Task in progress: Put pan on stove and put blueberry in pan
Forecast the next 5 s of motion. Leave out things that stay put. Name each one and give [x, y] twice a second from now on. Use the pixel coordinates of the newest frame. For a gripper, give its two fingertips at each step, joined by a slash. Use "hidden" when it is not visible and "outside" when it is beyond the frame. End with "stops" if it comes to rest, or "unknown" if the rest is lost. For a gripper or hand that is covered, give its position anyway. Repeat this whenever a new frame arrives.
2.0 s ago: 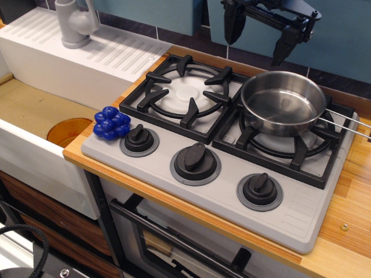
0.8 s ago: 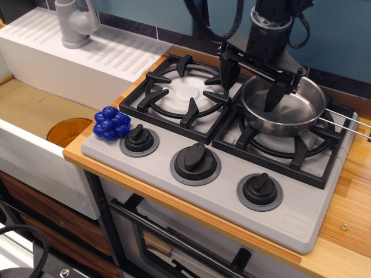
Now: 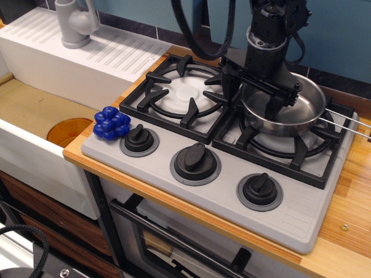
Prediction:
small steel pan with wire handle: [283, 104] [283, 108] [283, 111] [279, 109] [258, 85] [238, 60] [217, 36] [205, 46] [193, 57] [186, 62] [184, 65]
black robot gripper: [228, 101]/[269, 120] [233, 100]/[262, 114] [237, 98]/[256, 107] [236, 92]/[247, 96] [218, 68]/[228, 72] [200, 44]/[210, 47] [182, 19]/[192, 22] [172, 27]/[183, 32] [163, 35]/[175, 42] [160, 30]/[179, 41] [162, 16]/[191, 33]

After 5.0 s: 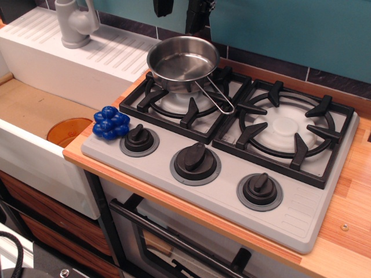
blue toy blueberry cluster: [111, 123] [111, 123] [111, 123] [111, 123] [111, 123] [111, 123] [111, 123] [111, 123] [110, 123] [112, 120] [112, 93]
black robot gripper: [162, 16]/[191, 33] [162, 15]/[190, 34] [151, 21]/[181, 40] [125, 34]/[158, 56] [112, 64]/[144, 87] [102, 90]/[132, 114] [91, 84]/[120, 109] [89, 97]/[117, 122] [88, 116]/[115, 139] [89, 122]/[112, 139] [88, 94]/[108, 109]

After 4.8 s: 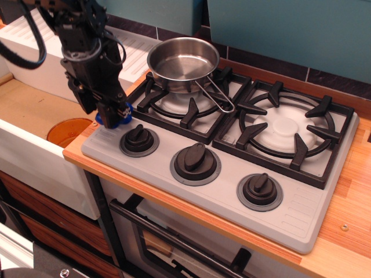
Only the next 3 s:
blue toy blueberry cluster: [114, 112] [110, 66] [139, 35] [170, 32] [177, 58] [178, 62] [179, 64]
black robot gripper: [90, 114]/[109, 129] [85, 64]/[107, 80] [114, 31]/[136, 46] [147, 28]/[169, 42] [154, 31]/[179, 47] [151, 34]/[181, 52] [149, 31]/[182, 50]

